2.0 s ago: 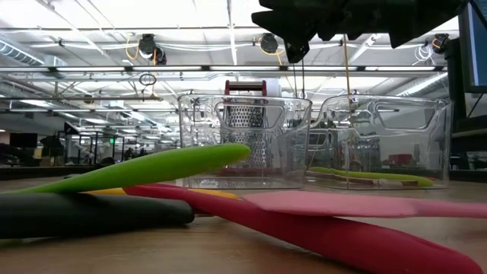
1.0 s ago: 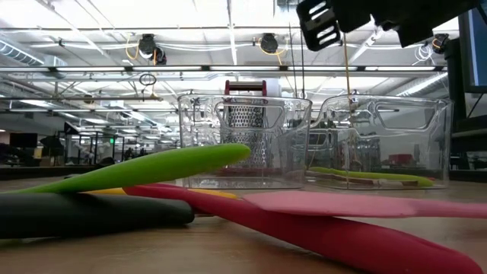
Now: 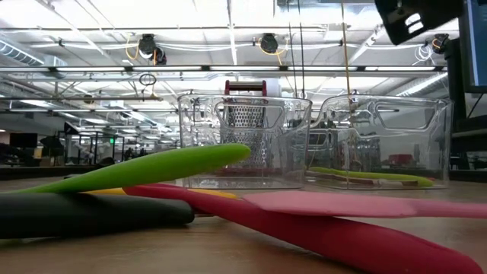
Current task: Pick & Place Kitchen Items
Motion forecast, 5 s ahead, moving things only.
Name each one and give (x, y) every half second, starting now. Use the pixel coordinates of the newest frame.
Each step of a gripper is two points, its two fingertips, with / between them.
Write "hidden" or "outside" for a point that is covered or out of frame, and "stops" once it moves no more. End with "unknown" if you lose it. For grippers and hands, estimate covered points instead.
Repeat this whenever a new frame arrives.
robot's right gripper: outside/(391, 1) (354, 9)/(358, 15) (365, 75)/(372, 78) (392, 121)/(401, 122) (407, 146)/(416, 144) (404, 154)/(417, 152) (411, 172)/(428, 171) (400, 172)/(417, 172) (406, 190)/(423, 188) (448, 201)/(458, 199) (464, 201)/(468, 201)

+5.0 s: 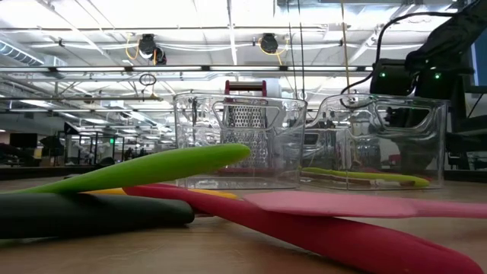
small red utensil: (399, 174) (400, 173) (401, 172) (404, 173) (407, 174) (408, 174) (408, 174) (408, 173) (408, 172) (400, 161) (375, 120)
robot's right gripper: (464, 201)/(468, 201) (465, 199)/(467, 199) (469, 198)/(469, 198) (469, 199)/(472, 198) (477, 203)/(483, 202) (474, 201)/(477, 201) (463, 198)/(466, 197) (435, 182)/(437, 182) (432, 176)/(433, 176) (426, 167)/(428, 167) (387, 123)/(388, 124)

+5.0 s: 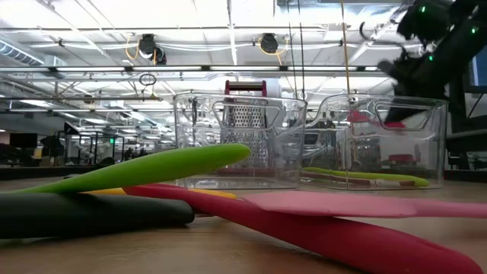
small red utensil: (375, 120) (349, 62) (329, 15) hidden hidden hidden hidden hidden hidden hidden hidden
robot's right gripper: (387, 123)/(388, 124) (346, 68)/(346, 69) (326, 1)/(325, 3) outside outside outside outside outside stops

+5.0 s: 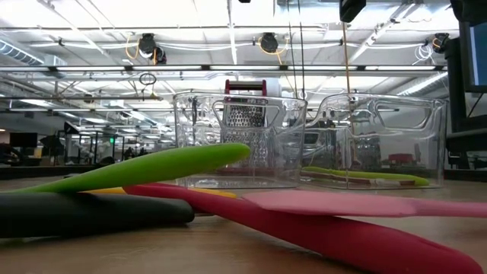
robot's left gripper: outside outside outside outside outside (49, 1)/outside outside outside outside outside outside

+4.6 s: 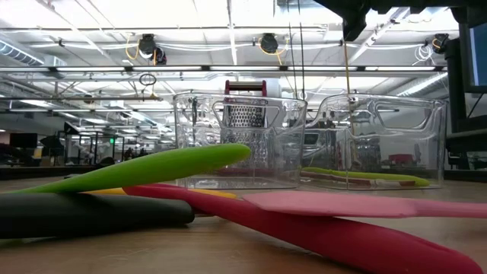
robot's left gripper: outside outside outside outside outside outside outside (144, 33)/(134, 14) (136, 26)/(123, 6) stops
robot's right gripper: outside outside outside outside outside/(310, 4) outside outside (435, 7)/(380, 35) (454, 41)/(389, 70) outside/(412, 147) outside/(393, 241)

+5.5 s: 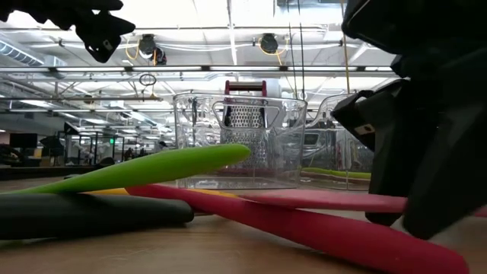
robot's left gripper: (134, 26)/(121, 5) (134, 29)/(121, 9) (140, 8)/outside outside outside outside outside outside outside outside outside
robot's right gripper: (422, 266)/(393, 254) (373, 34)/(367, 40) outside outside outside outside outside outside outside outside outside

